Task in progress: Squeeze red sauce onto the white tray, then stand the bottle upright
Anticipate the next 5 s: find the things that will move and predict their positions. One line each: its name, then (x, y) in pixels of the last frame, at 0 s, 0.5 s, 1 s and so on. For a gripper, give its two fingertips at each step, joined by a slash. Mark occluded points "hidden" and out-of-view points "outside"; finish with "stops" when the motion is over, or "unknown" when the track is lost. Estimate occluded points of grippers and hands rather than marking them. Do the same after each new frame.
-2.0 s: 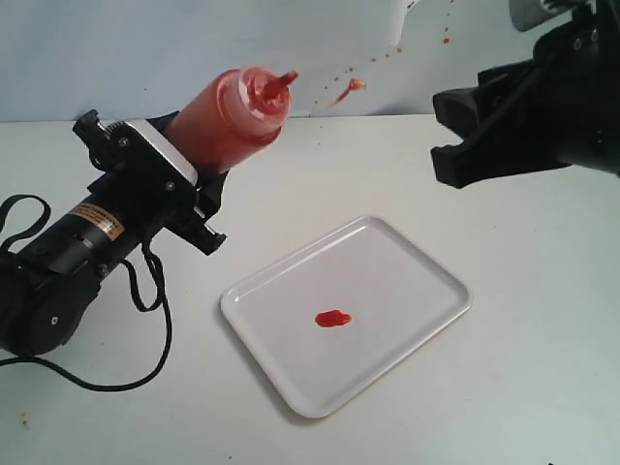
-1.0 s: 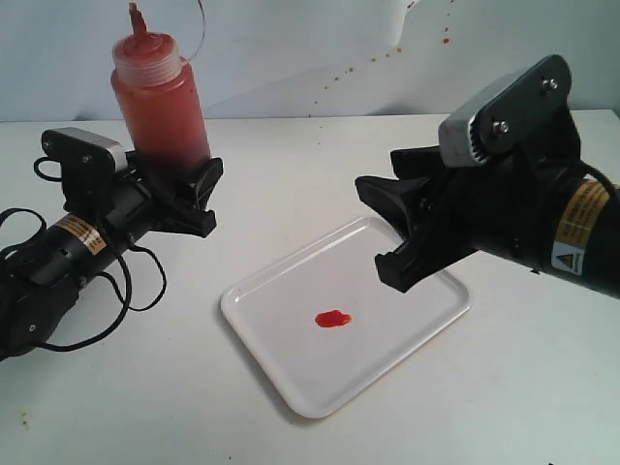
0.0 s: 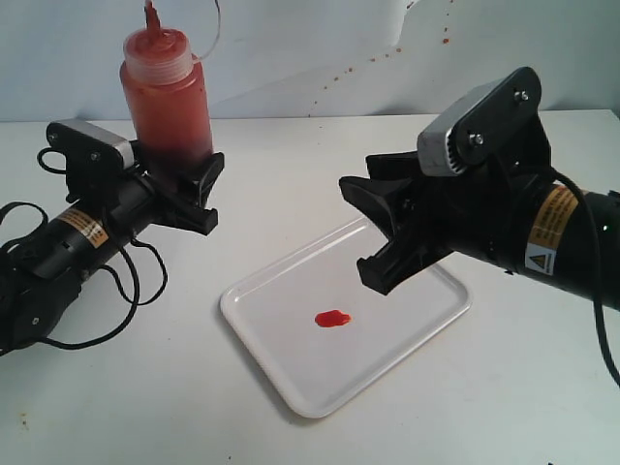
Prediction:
red sauce squeeze bottle: (169, 116) (179, 125) (188, 140) (182, 137) (180, 136) (180, 136) (180, 136) (181, 137) (204, 169) (215, 178) (214, 177)
robot's left gripper: (171, 139)/(221, 158) (185, 152)/(232, 168) (184, 159)/(230, 172) (183, 160)/(229, 170) (183, 160)/(229, 170) (183, 160)/(229, 170) (183, 160)/(229, 170) (183, 160)/(229, 170) (199, 197)/(240, 206) (219, 199)/(259, 212) (213, 196)/(253, 208)
robot's right gripper: (343, 186)/(367, 166) (375, 168)/(375, 168) (520, 256)/(520, 256) outside outside stops

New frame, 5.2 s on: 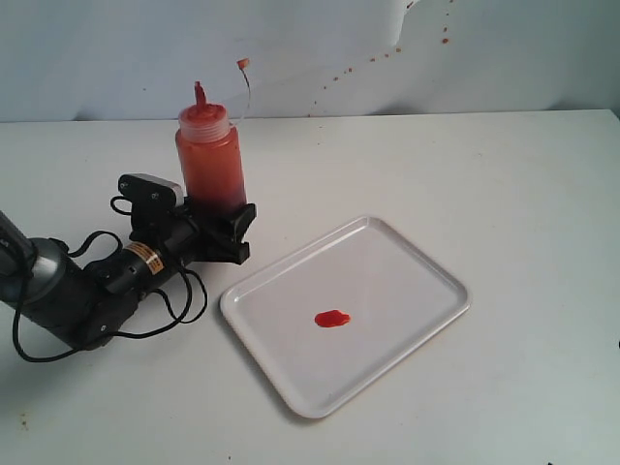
red sauce squeeze bottle: (211, 175) (211, 175) (208, 177) (204, 179) (208, 183) (215, 188) stops
robot's left gripper: (213, 197)/(253, 208) (213, 197)/(253, 209) (213, 197)/(253, 209) (210, 205)/(250, 216) (210, 206)/(249, 220) (210, 209)/(249, 224) (217, 209)/(255, 225) stops

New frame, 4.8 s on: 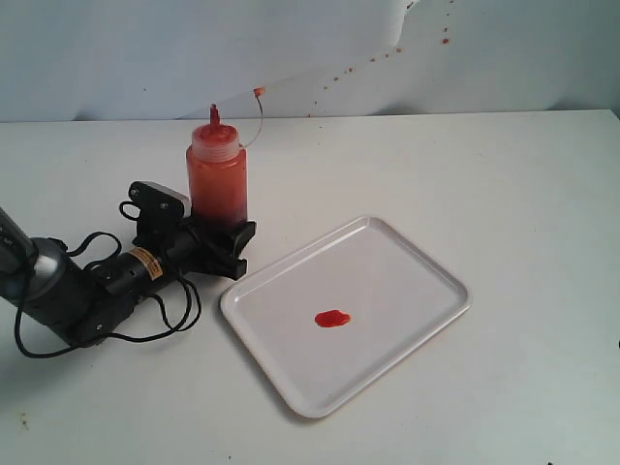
robot's left gripper: (216, 212)/(254, 228) (208, 215)/(261, 237) (203, 214)/(260, 238) (199, 218)/(257, 243) (199, 211)/(255, 245) (174, 206)/(235, 245) (150, 167)/(220, 210) (96, 118)/(185, 163) (56, 81)/(147, 118) (91, 86)/(92, 86) (91, 86)/(92, 86)

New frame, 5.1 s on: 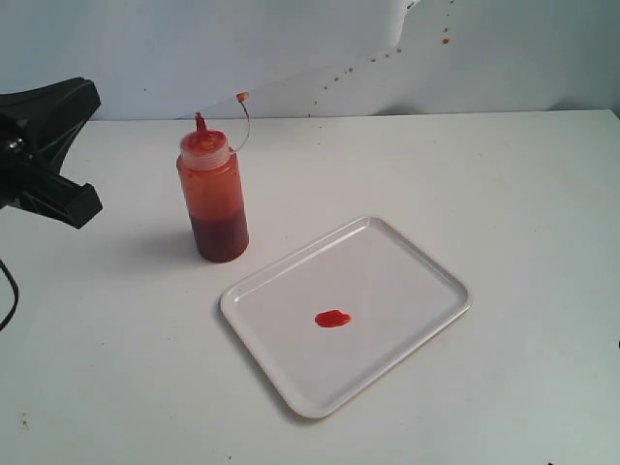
robot's left gripper: (91, 86)/(92, 86) (91, 86)/(92, 86) (91, 86)/(92, 86) (51, 107)/(52, 107) outside outside outside outside outside outside outside

